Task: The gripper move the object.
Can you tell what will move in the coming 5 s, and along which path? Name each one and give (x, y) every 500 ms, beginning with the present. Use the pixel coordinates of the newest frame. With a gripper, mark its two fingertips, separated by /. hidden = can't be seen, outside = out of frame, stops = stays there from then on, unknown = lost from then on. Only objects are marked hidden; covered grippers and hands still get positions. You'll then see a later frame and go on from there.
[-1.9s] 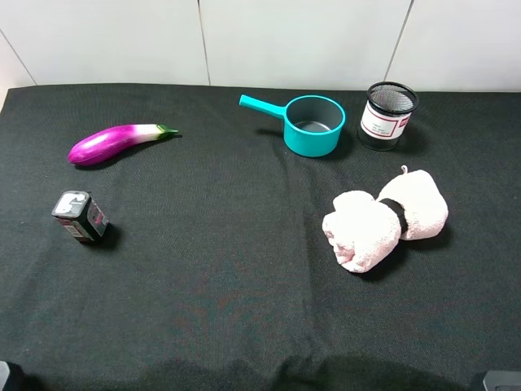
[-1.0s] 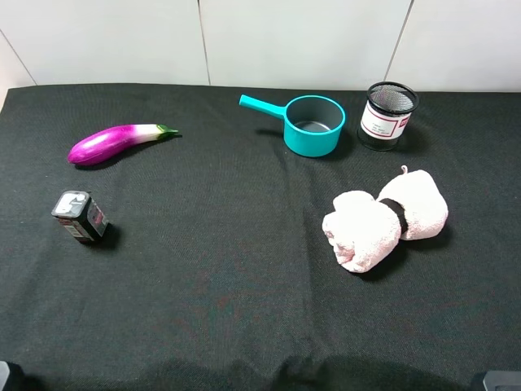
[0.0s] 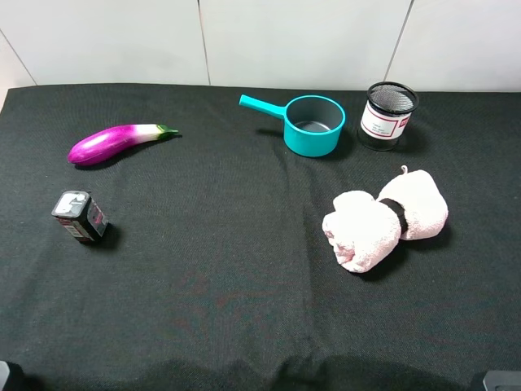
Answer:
black robot gripper: outside outside outside (126, 122)/(59, 94) (223, 124)/(161, 90) (310, 144)/(253, 101) (375, 181)/(321, 130) (398, 222)/(348, 164) (404, 238)/(360, 184) (402, 242)/(363, 193) (400, 244)/(367, 199)

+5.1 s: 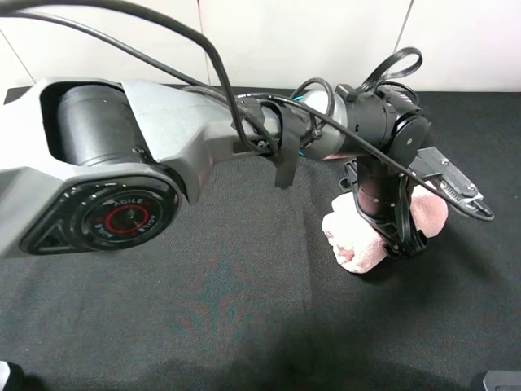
pink rolled towel with black band: (385, 220) (389, 214) (394, 208) (398, 201) (419, 179) (436, 161) (423, 165) (382, 162) (328, 175) (278, 192) (225, 209)
black robot gripper: (400, 244)/(367, 200) (403, 237)/(374, 199) (406, 229)/(382, 197) (409, 221)/(389, 195) (431, 207)/(408, 178) (449, 196)/(422, 165) (441, 198)/(410, 168) (402, 193)/(368, 166) (350, 207)/(315, 181) (301, 225)/(265, 200) (251, 239)/(214, 217)

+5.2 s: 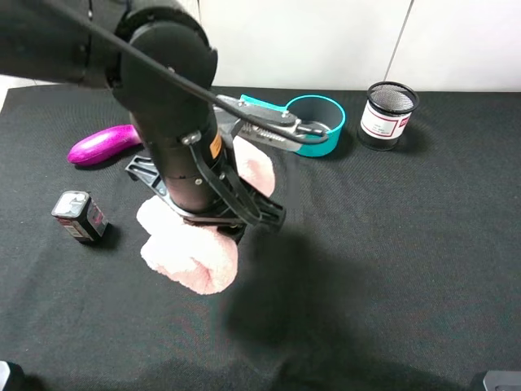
pink rolled towel with black band: (207, 214) (180, 211) (148, 214) (126, 201) (125, 193) (135, 202) (136, 208) (137, 215) (138, 222) stops
black robot gripper: (234, 244)/(197, 222) (210, 240)/(172, 222) (181, 240)/(143, 227) (159, 226)/(121, 216) (155, 216)/(119, 207) (161, 220)/(128, 213) (164, 220)/(125, 214) (170, 218)/(118, 213) (175, 216)/(110, 210) (166, 212)/(96, 202) (120, 207)/(37, 195)

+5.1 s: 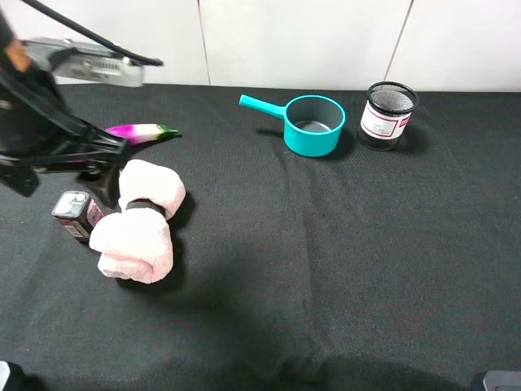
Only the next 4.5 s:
black robot gripper: (112, 206)/(26, 194) (78, 190)/(0, 180) (15, 172)/(0, 169) outside outside outside outside outside outside outside

